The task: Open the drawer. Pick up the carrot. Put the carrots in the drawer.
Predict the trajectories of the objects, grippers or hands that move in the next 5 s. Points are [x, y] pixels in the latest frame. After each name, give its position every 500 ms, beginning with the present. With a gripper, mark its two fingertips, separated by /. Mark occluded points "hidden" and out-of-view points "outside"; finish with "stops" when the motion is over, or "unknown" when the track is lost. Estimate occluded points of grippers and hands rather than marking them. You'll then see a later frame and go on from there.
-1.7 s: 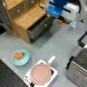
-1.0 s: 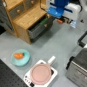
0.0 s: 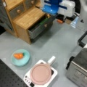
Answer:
gripper: [51, 15]/[62, 19] [48, 16]/[59, 20] [44, 18]/[55, 22] [40, 20]/[50, 24] [38, 21]/[48, 25] [38, 22]/[48, 26] [39, 22]/[48, 27] [39, 24]/[48, 29] [39, 26]/[48, 30] [40, 27]/[49, 32] [41, 29]/[50, 33]

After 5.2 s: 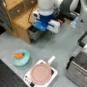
large gray drawer with wooden knob: [40, 23] [41, 24] [43, 25] [45, 26] [46, 26] stops
gripper: [42, 29]/[51, 34] [45, 31]/[53, 35] [46, 31]/[55, 36] [50, 32]/[59, 37] [51, 32]/[59, 38] [51, 33]/[59, 39] [50, 33]/[59, 39] [50, 33]/[59, 38] [48, 31]/[57, 37] [49, 29]/[58, 34] [50, 24]/[59, 29]

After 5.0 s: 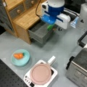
gripper: [50, 24]/[59, 29] [46, 25]/[55, 31] [41, 29]/[50, 36] [37, 34]/[46, 41] [31, 35]/[39, 42] [23, 38]/[30, 45] [16, 43]/[22, 51] [15, 48]/[21, 55] [15, 50]/[21, 58] [15, 51]/[20, 59] [15, 53]/[20, 60]

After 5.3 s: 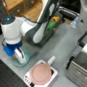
orange toy carrot: [19, 56] [19, 56] [19, 57] [20, 58] [20, 58] [20, 59] [21, 60] [21, 61] stops
gripper: [15, 53]/[20, 61] [16, 54]/[21, 62] [17, 55]/[22, 62] [18, 55]/[24, 62] [19, 55]/[24, 63] [19, 56]/[24, 63] [21, 58]/[23, 62] [21, 59]/[23, 62] [21, 59]/[23, 62] [19, 57]/[24, 64] [19, 57]/[24, 64]

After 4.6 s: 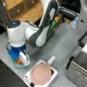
orange toy carrot: [21, 61] [21, 61] [22, 62] [22, 61] [22, 61] [22, 56] [24, 50] [28, 45] [32, 39] [42, 37] [47, 31]
gripper: [19, 57]/[24, 64] [19, 57]/[24, 64] [19, 57]/[24, 64] [21, 59]/[25, 64] [21, 60]/[24, 63] [22, 58]/[24, 62] [23, 49]/[25, 53] [25, 40]/[27, 44] [30, 37]/[34, 39] [40, 36]/[46, 38] [45, 31]/[52, 31]

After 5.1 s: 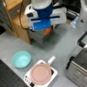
orange toy carrot: [48, 29] [45, 21] [44, 22] [44, 23] [43, 24] [43, 25] [43, 26] [44, 28] [44, 29] [43, 31] [42, 32]
gripper: [45, 29]/[52, 28] [43, 21]/[49, 19] [42, 21]/[47, 18] [42, 22]/[47, 19] [41, 25]/[45, 21] [41, 25]/[45, 22] [42, 27]/[46, 24] [42, 28]/[46, 25] [41, 30]/[45, 27] [41, 33]/[45, 30] [40, 35]/[46, 30]

